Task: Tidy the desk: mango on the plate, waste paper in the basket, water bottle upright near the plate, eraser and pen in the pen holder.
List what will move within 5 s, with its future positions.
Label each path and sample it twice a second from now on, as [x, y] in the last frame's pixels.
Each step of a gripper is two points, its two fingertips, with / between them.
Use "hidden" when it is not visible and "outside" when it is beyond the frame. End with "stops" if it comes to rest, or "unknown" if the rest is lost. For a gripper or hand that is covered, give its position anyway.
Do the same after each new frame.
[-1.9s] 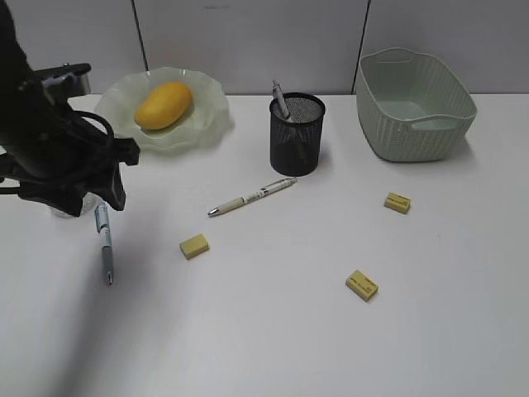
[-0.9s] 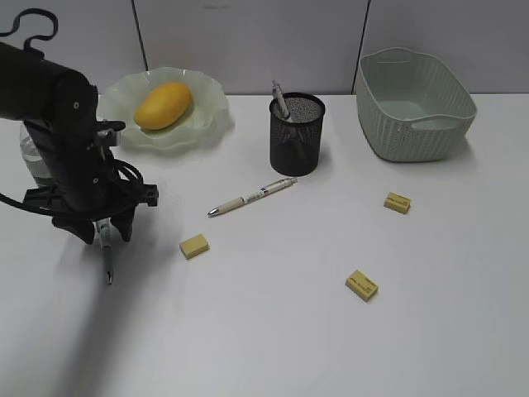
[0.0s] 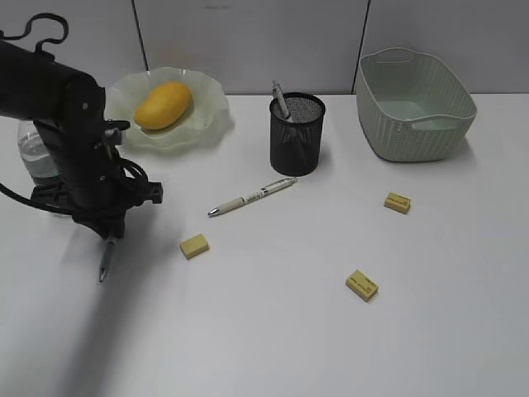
blue and grey pen: [112, 239] [199, 113] [262, 53] [298, 52] [306, 92] [303, 118] stops
robot's left gripper: [111, 231]/[119, 231] [198, 105]/[205, 105] outside [306, 47]/[312, 47] [301, 81]/[320, 85] [299, 20]/[328, 26] [177, 23]/[213, 33] [111, 104]/[149, 119] outside/[30, 242] outside outside
robot's right gripper: outside outside outside outside outside outside outside outside outside outside [451, 192]/[494, 179]

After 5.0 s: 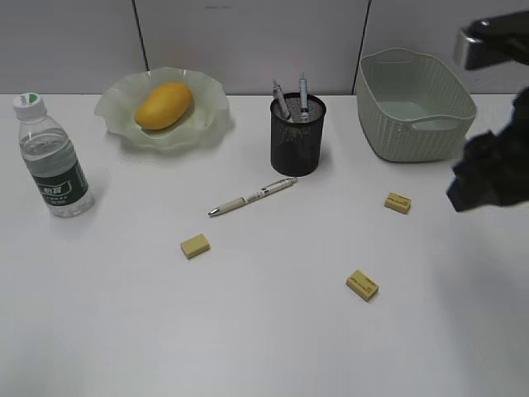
beige and white pen: [252, 197] [252, 197] [252, 197] [252, 197] [252, 197] [252, 197] [252, 197] [252, 197] [254, 201] [256, 205] [257, 209]
robot's right gripper: [463, 202]/[505, 187] [333, 119]/[369, 132] [257, 169]/[280, 191] [249, 171]/[265, 193] [237, 166]/[250, 188] [236, 174]/[246, 191] [255, 186]/[267, 201] [250, 190]/[263, 207] [249, 191]/[262, 208] [253, 200]/[263, 213] [258, 208]/[269, 218]

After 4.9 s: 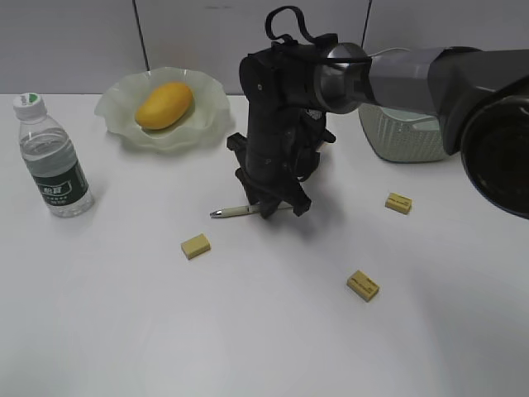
beige and white pen: [257, 208] [259, 213] [262, 214] [271, 214] [298, 211] [313, 140] [317, 74] [305, 72] [298, 75] [295, 90] [295, 107]
robot's right gripper: [258, 207]/[268, 217] [260, 209]/[278, 226] [267, 210]/[278, 219] [271, 213]/[279, 217] [293, 208]/[302, 209] [311, 141]/[321, 141] [310, 40]/[319, 42] [300, 15]/[309, 15] [291, 61]/[299, 60] [288, 66]/[296, 65] [282, 86]/[292, 84]

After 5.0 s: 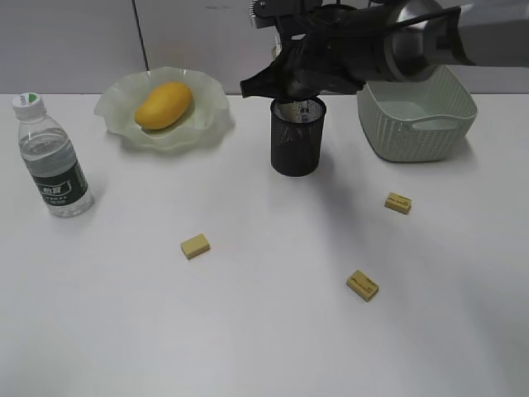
beige and white pen: [294, 106] [302, 117] stops
robot's left gripper: outside outside outside outside outside outside outside/[20, 247] [115, 193]/[146, 220] [163, 208]/[188, 236] [178, 233]/[198, 261] [191, 245]/[201, 260]
robot's right gripper: [282, 86]/[292, 84] [275, 65]/[301, 60] [301, 97]/[329, 86] [377, 109]/[409, 92] [502, 211]/outside outside stops

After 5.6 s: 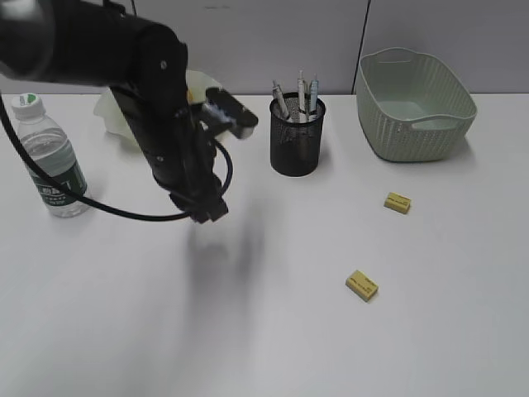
plain yellow eraser: hidden hidden hidden hidden [290, 114] [291, 157] stops
robot's left gripper: [196, 211]/[205, 221] [266, 45]/[279, 52] [283, 66]/[296, 70] [281, 81]/[294, 82] [278, 79]/[301, 82] [277, 76]/[307, 79] [253, 126]/[282, 139] [181, 166]/[209, 182] [79, 236]/[107, 262] outside outside
robot's right gripper: outside outside outside outside outside outside outside outside outside [445, 279]/[480, 255] [427, 178]/[464, 167]

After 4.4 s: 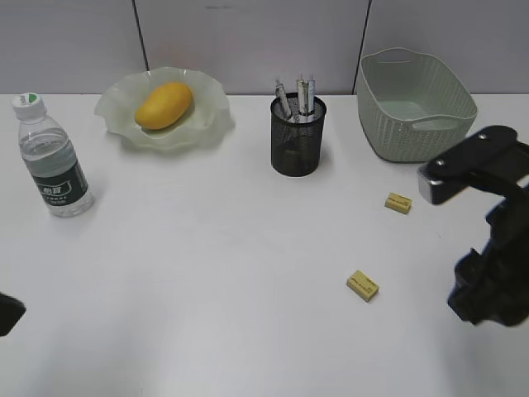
printed yellow eraser: [398, 203] [398, 203] [398, 203] [398, 203] [397, 205] [392, 186] [386, 160] hidden hidden hidden hidden
robot's left gripper: outside/[7, 313] outside outside outside stops
robot's right gripper: [463, 308]/[498, 278] [437, 188]/[474, 177] [401, 197]/[434, 184] [386, 210]/[416, 195] [386, 216]/[410, 200] [392, 212]/[403, 205] [387, 170]/[399, 164] [311, 89]/[323, 83] [293, 96]/[305, 90] [281, 107]/[312, 93] [299, 113]/[331, 99]

